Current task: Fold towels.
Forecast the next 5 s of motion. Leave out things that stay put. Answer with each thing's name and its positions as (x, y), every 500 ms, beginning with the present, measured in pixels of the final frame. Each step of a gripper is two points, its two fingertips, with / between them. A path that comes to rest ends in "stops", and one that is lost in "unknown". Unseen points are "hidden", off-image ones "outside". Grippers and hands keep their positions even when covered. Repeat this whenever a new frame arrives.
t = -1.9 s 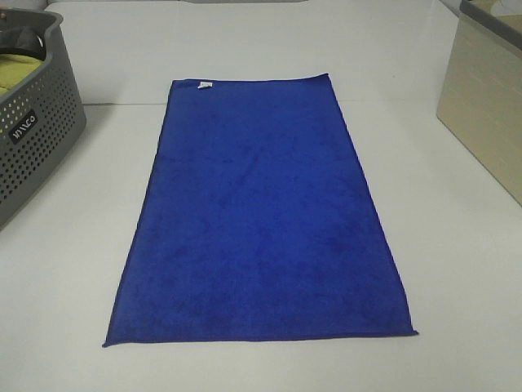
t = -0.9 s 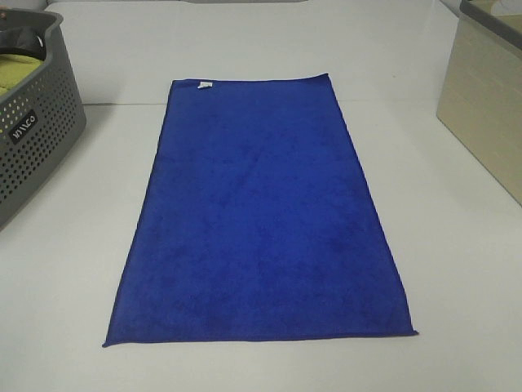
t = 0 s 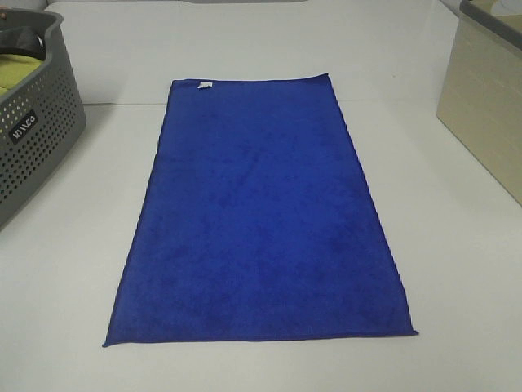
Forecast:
left gripper: outside outside outside outside outside outside outside outside (67, 242)/(26, 266) (95, 268)/(55, 291) (122, 294)/(84, 315)
right gripper: outside outside outside outside outside outside outside outside (485, 265)/(512, 289) (455, 271)/(487, 296) (425, 277)/(463, 304)

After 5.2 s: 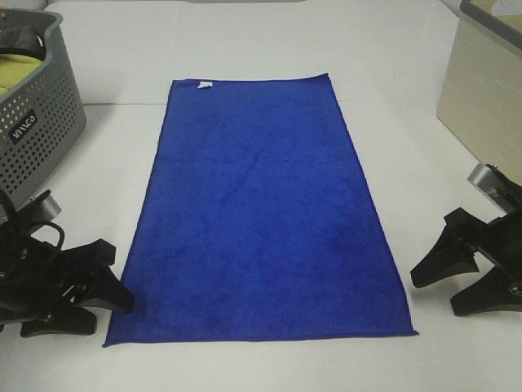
blue towel: (257, 217) (257, 217) (257, 217) (257, 222) (257, 248) (258, 243) (260, 195) (260, 169) (259, 151) stops
left gripper: (133, 304)/(95, 325) (147, 297)/(113, 319) (150, 296)/(125, 312) (131, 311)/(127, 319) (103, 347)/(99, 359) (107, 328)/(103, 339) (137, 193)/(133, 201) (161, 116)/(158, 123) (173, 83)/(170, 89) (177, 76)/(170, 81) (177, 81)/(162, 86)
right gripper: (413, 279)/(453, 307) (376, 280)/(416, 300) (361, 289)/(390, 304) (381, 311)/(386, 318) (407, 357)/(413, 367) (405, 319)/(410, 329) (383, 174)/(387, 183) (361, 109)/(365, 116) (348, 89)/(352, 95) (341, 89)/(350, 94) (334, 94)/(355, 98)

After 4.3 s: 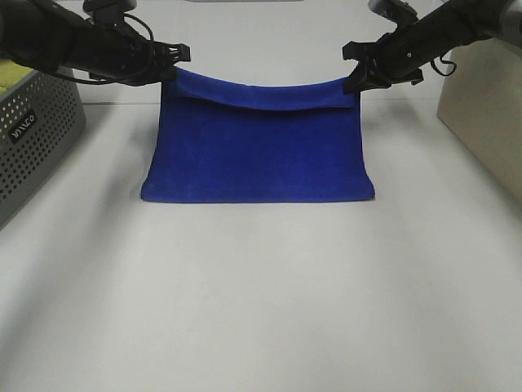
blue towel: (259, 143) (258, 146) (258, 148) (258, 151) (258, 151) (258, 151) (258, 151) (258, 151) (258, 157) (257, 178) (256, 199)
left gripper: (177, 73)/(174, 79) (177, 79)/(166, 84) (177, 84)/(158, 88) (177, 92)/(148, 99) (177, 139)/(137, 158) (176, 135)/(133, 152) (179, 149)/(140, 163) (183, 164)/(147, 176) (180, 181)/(149, 191) (160, 204)/(139, 211) (140, 226)/(129, 231)
right gripper: (343, 87)/(347, 91) (337, 92)/(352, 96) (331, 97)/(357, 100) (326, 105)/(363, 108) (346, 117)/(382, 127) (356, 132)/(391, 143) (348, 146)/(382, 154) (339, 159)/(372, 165) (337, 177)/(366, 181) (353, 205)/(373, 210) (369, 233)/(380, 239)

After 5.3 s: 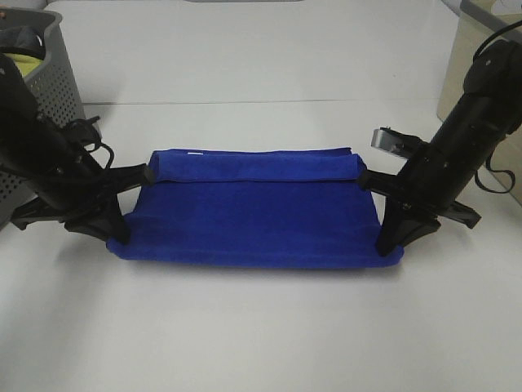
blue towel: (256, 211) (256, 186) (256, 168) (256, 168) (256, 169) (256, 169) (250, 170) (212, 170) (237, 166) (256, 164) (269, 166)
left gripper: (129, 238)/(123, 242) (150, 175)/(144, 180) (165, 133)/(160, 137) (167, 143)/(153, 150) (179, 149)/(132, 163) (178, 162)/(145, 174) (162, 163)/(155, 166) (127, 140)/(122, 143) (204, 122)/(198, 126) (267, 113)/(253, 123) (314, 115)/(282, 137)
right gripper: (378, 248)/(383, 254) (361, 187)/(366, 191) (349, 145)/(354, 148) (347, 156)/(360, 161) (335, 155)/(376, 166) (335, 156)/(377, 167) (335, 156)/(377, 167) (334, 159)/(378, 168) (335, 162)/(379, 171) stops

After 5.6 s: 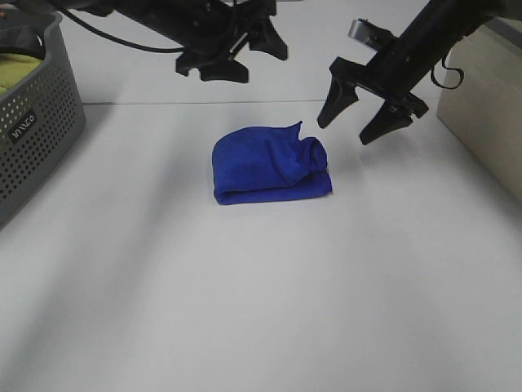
blue towel: (271, 167) (271, 167) (275, 167) (291, 163) stops
left gripper: (286, 57)/(248, 79) (211, 32)/(176, 56) (205, 38)/(168, 60) (204, 42)/(167, 63) (201, 56)/(162, 74) outside outside outside outside outside outside
right gripper: (321, 125)/(363, 142) (227, 105)/(263, 130) (258, 133)/(289, 157) (302, 128)/(334, 151) (332, 117)/(370, 132) (375, 98)/(426, 108) (407, 83)/(467, 91) outside outside outside outside

